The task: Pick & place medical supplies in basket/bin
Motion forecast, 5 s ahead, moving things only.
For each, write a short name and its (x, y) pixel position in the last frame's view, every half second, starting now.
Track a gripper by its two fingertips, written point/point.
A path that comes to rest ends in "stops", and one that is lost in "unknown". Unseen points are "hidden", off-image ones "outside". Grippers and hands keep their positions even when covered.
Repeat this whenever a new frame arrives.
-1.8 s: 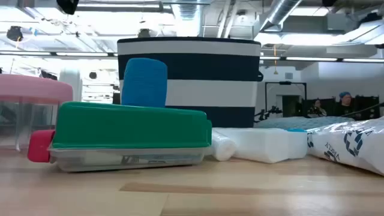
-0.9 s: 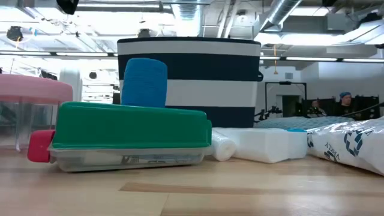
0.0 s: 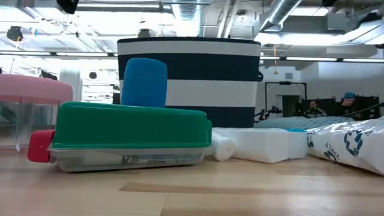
robot's right gripper: outside outside outside outside outside (248, 17)/(250, 32) (241, 47)/(248, 68) (245, 106)/(254, 119) (238, 103)/(251, 119) (280, 101)/(281, 121) (323, 98)/(316, 123)

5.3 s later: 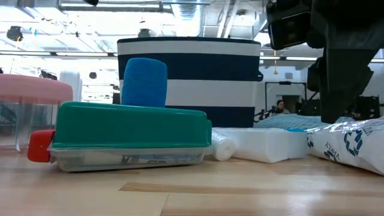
blue bandage roll: (145, 83) (145, 83) (145, 83) (144, 83) (141, 83) (141, 85) (141, 82) (143, 38) hidden hidden hidden
robot's left gripper: outside (113, 4)/(109, 3) outside outside outside outside outside outside outside outside outside
robot's right gripper: (334, 95)/(327, 123) (321, 88)/(312, 117) (209, 57)/(207, 78) (159, 69)/(164, 87) (148, 78)/(153, 94) (145, 75)/(150, 89) (146, 77)/(149, 86) (149, 22)/(152, 35) outside outside (181, 25)/(183, 31)

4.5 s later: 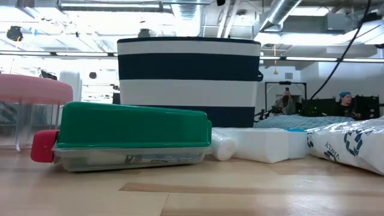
robot's right gripper: outside (181, 25)/(183, 31) (174, 72)/(176, 76) (177, 93)/(180, 96) (184, 105)/(186, 107) (184, 105)/(186, 107) (184, 105)/(187, 108) (184, 104)/(187, 108) (184, 104)/(187, 108) (184, 104)/(188, 108) (183, 89)/(187, 94)

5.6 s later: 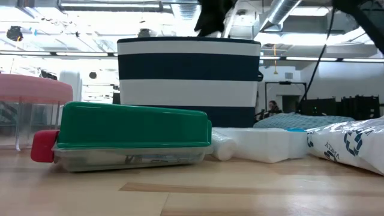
robot's left gripper: outside outside outside outside outside outside (5, 15)/outside outside outside outside outside
robot's right gripper: (194, 29)/(196, 36) outside outside outside (222, 2)/(216, 23) outside/(215, 20) outside/(219, 7) outside outside stops

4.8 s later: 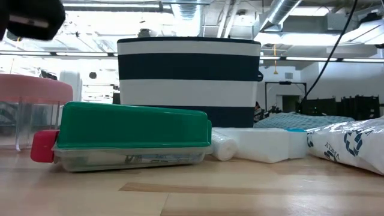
robot's left gripper: outside outside outside outside outside (158, 7)/(158, 7) (165, 52)/(165, 52) (168, 84)/(168, 84) (165, 90)/(165, 90) stops
robot's right gripper: outside outside outside outside outside outside/(213, 4) outside/(211, 8) stops

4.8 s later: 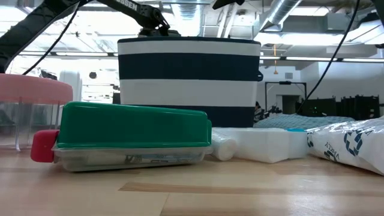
robot's left gripper: (165, 90)/(166, 89) (165, 91)/(167, 88) (163, 91)/(165, 88) (165, 64)/(167, 59) (156, 9)/(156, 1) outside outside outside outside outside outside
robot's right gripper: outside/(212, 9) outside/(212, 9) outside/(212, 9) outside/(212, 9) (230, 10)/(233, 20) outside outside outside outside/(317, 19) (290, 13)/(319, 31) (364, 48)/outside

